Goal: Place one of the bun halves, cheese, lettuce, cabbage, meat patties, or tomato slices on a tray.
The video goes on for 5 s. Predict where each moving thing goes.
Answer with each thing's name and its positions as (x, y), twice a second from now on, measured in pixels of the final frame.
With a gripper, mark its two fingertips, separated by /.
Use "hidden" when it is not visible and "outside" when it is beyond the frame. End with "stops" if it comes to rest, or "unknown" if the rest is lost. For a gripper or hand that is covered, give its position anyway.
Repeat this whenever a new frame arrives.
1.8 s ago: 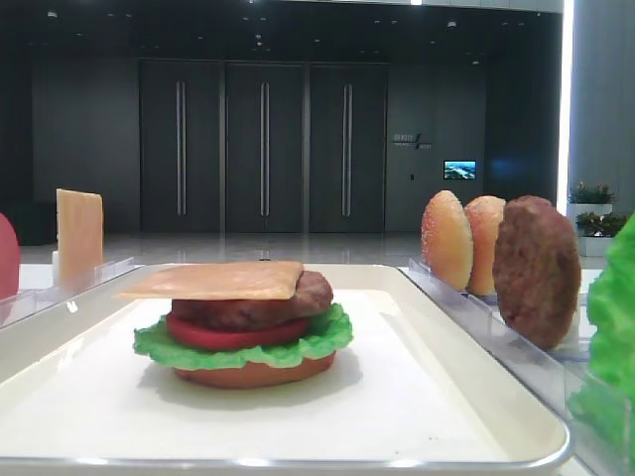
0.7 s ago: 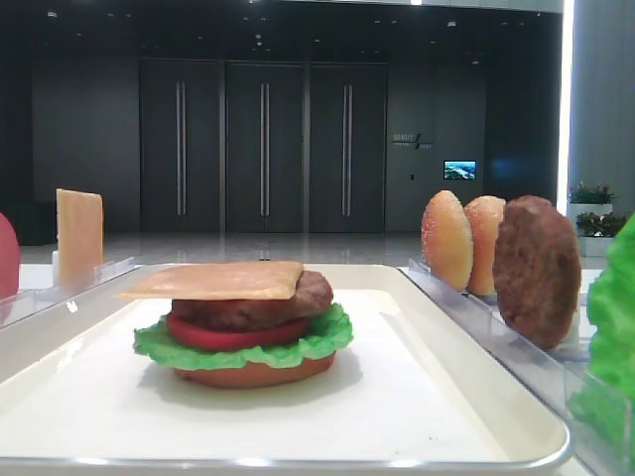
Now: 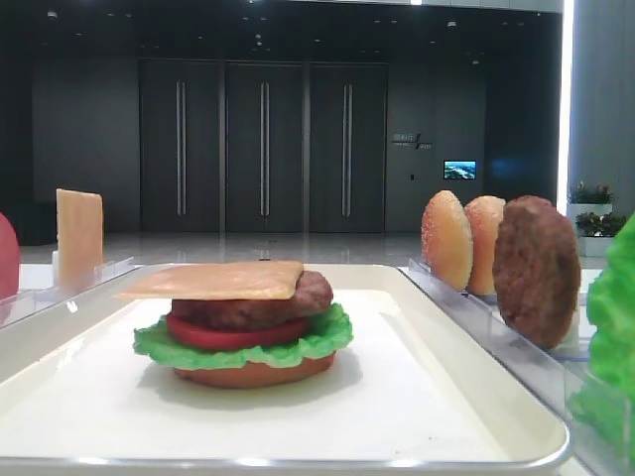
robot's right gripper: outside outside outside (452, 124)/(500, 127) (400, 150)/(445, 151) (411, 184)/(454, 180) (408, 208)/(448, 203) (427, 210)/(436, 209) (426, 211)/(440, 209) (422, 217)/(450, 213) (421, 218)/(451, 214)

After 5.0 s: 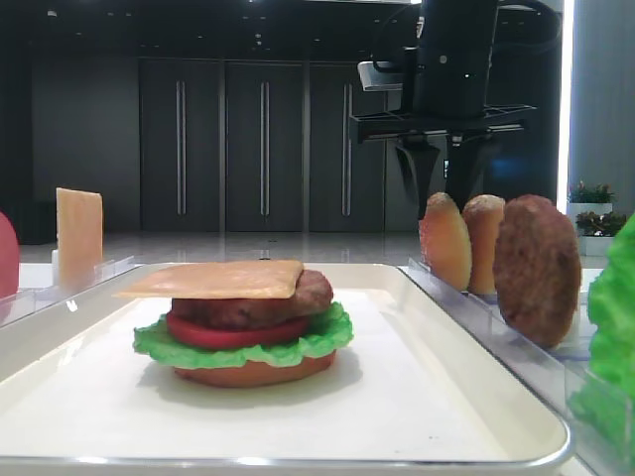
sesame top bun half: (446, 242) (446, 243) (444, 221) (439, 197) (430, 164) (385, 134) (291, 127) (203, 121) (209, 179) (204, 207) (214, 223)
robot's right gripper: (421, 218)/(450, 214) (417, 230)/(452, 225) (429, 223)/(446, 220) (421, 174)/(437, 174) (420, 115)/(437, 117) (382, 86)/(399, 89) (348, 112)/(372, 119) (214, 61)/(233, 82) (223, 113)/(239, 134) (220, 151)/(236, 170) (226, 162)/(253, 191)

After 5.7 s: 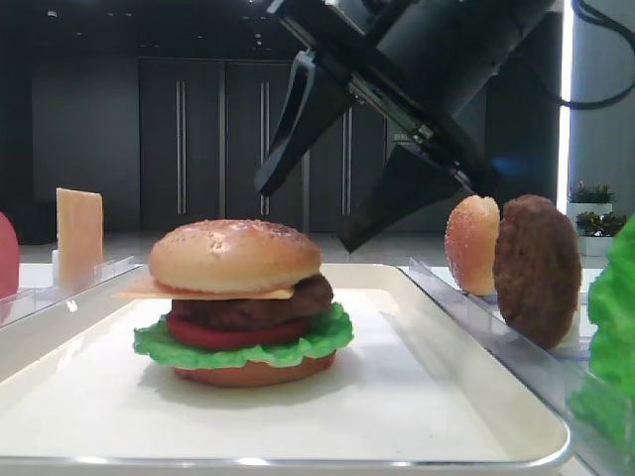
robot's right gripper: (268, 200)/(327, 238) (374, 112)/(431, 118) (514, 117)/(567, 116) outside outside stops

